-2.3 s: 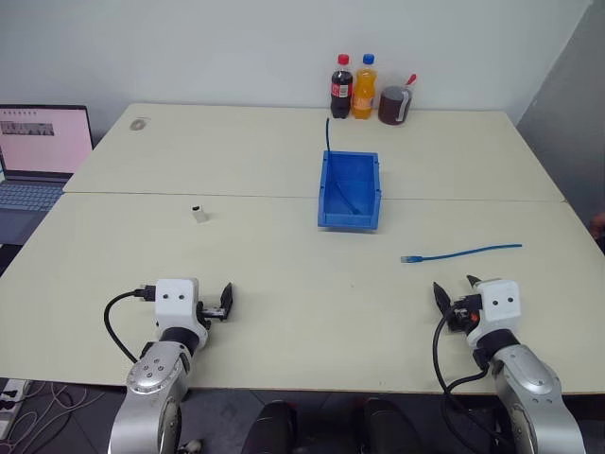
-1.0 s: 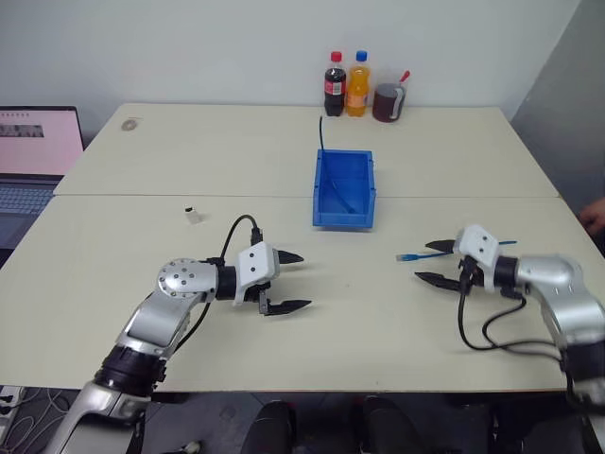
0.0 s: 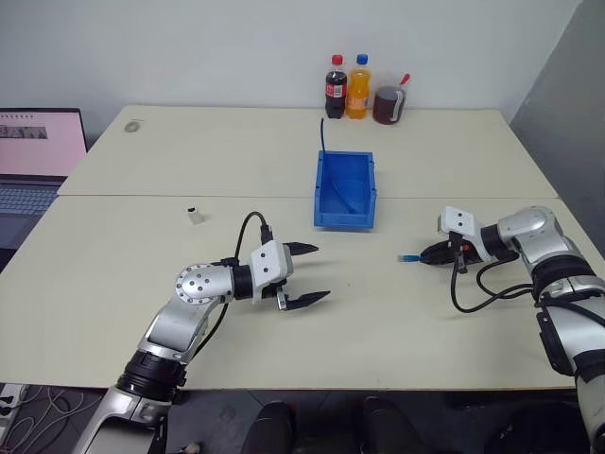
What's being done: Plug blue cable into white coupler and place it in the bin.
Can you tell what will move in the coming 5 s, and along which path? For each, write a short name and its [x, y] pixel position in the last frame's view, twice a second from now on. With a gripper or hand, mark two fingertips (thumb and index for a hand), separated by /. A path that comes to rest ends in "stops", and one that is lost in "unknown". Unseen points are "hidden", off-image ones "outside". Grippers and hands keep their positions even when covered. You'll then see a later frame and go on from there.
blue network cable: [460, 253] [386, 267] [344, 279] [335, 288] [335, 288] [337, 294] [337, 298] [335, 297] [335, 292] [354, 208] [376, 177]
left gripper: [319, 249]/[331, 291] [259, 294]/[280, 335] [233, 304]/[256, 346] [239, 284]/[260, 327] [267, 281]/[274, 310] [280, 304]/[281, 317] [282, 313]/[283, 321] [279, 313]/[280, 321] [278, 310]/[279, 317] [302, 243]/[304, 248] [319, 224]/[321, 228]
right gripper: [419, 260]/[420, 255] [347, 279]/[348, 274] [321, 293]/[321, 278] [339, 302]/[338, 269] [355, 315]/[364, 283] [361, 312]/[378, 284] [362, 313]/[379, 284] [360, 315]/[377, 287] [358, 316]/[376, 288] [343, 275]/[359, 261] [326, 246]/[336, 240]
human hand: outside outside outside outside [585, 211]/[583, 221] [582, 210]/[581, 220] [583, 215]/[587, 224] [587, 218]/[590, 225] stops

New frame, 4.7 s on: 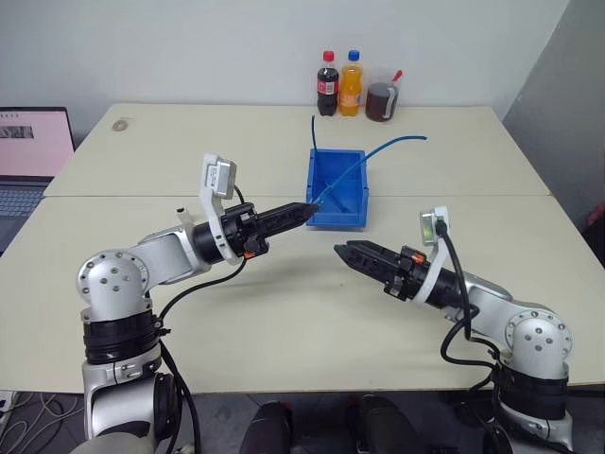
blue network cable: [365, 159] [384, 189] [384, 202] [383, 206] [385, 204] [387, 200] [389, 195] [387, 190] stops
white coupler: [184, 216] [188, 215] [188, 215] [188, 215] [188, 215] [188, 215] [189, 214] [195, 212] stops
left gripper: [317, 204]/[319, 208] [320, 237]/[322, 241] [323, 246]/[325, 250] [325, 250]/[327, 254] [311, 254]/[317, 262] [272, 257]/[290, 278] [161, 237]/[214, 234] [156, 227]/[207, 224] [170, 216]/[213, 213] [185, 212]/[207, 210] [189, 208]/[202, 207]
right gripper: [334, 248]/[347, 242] [321, 245]/[328, 238] [325, 241]/[333, 236] [326, 242]/[332, 237] [326, 244]/[331, 240] [329, 242]/[333, 239] [331, 240]/[335, 236] [328, 235]/[332, 232] [328, 231]/[332, 227] stops
human hand: [588, 219]/[591, 225] [586, 220]/[589, 230] [584, 222]/[587, 228] [583, 221]/[585, 228] [584, 220]/[586, 229] [587, 223]/[590, 232] [587, 223]/[590, 233] [592, 228]/[596, 238] [589, 227]/[594, 238] stops

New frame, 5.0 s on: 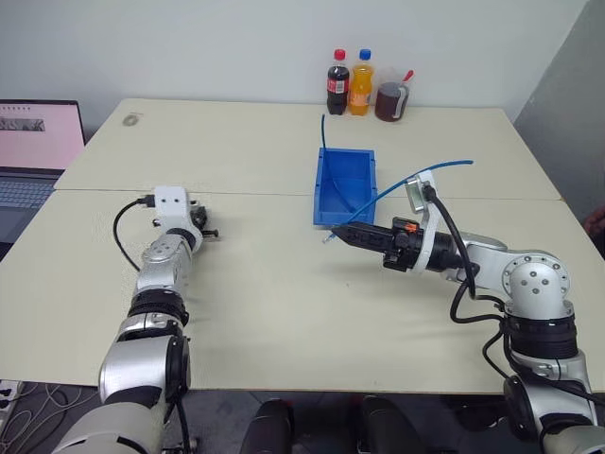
blue network cable: [391, 188] [378, 180] [369, 195] [363, 201] [354, 212] [346, 221] [339, 225] [325, 221] [331, 220] [357, 190] [375, 155]
white coupler: [195, 208] [290, 288] [295, 289] [295, 289] [295, 289] [296, 289] [296, 290] [293, 290] [295, 293] [313, 253] [330, 202]
left gripper: [189, 208]/[202, 207] [293, 286]/[298, 299] [298, 286]/[302, 301] [299, 286]/[302, 301] [299, 286]/[303, 301] [299, 285]/[303, 301] [299, 285]/[303, 301] [296, 286]/[301, 302] [296, 285]/[302, 309] [291, 237]/[306, 262] [277, 187]/[310, 209]
right gripper: [331, 231]/[335, 227] [312, 243]/[315, 237] [307, 259]/[310, 253] [304, 264]/[307, 257] [300, 275]/[302, 266] [297, 281]/[299, 272] [295, 285]/[297, 277] [290, 288]/[292, 279] [293, 287]/[296, 278] [311, 231]/[316, 225] [325, 162]/[332, 156]

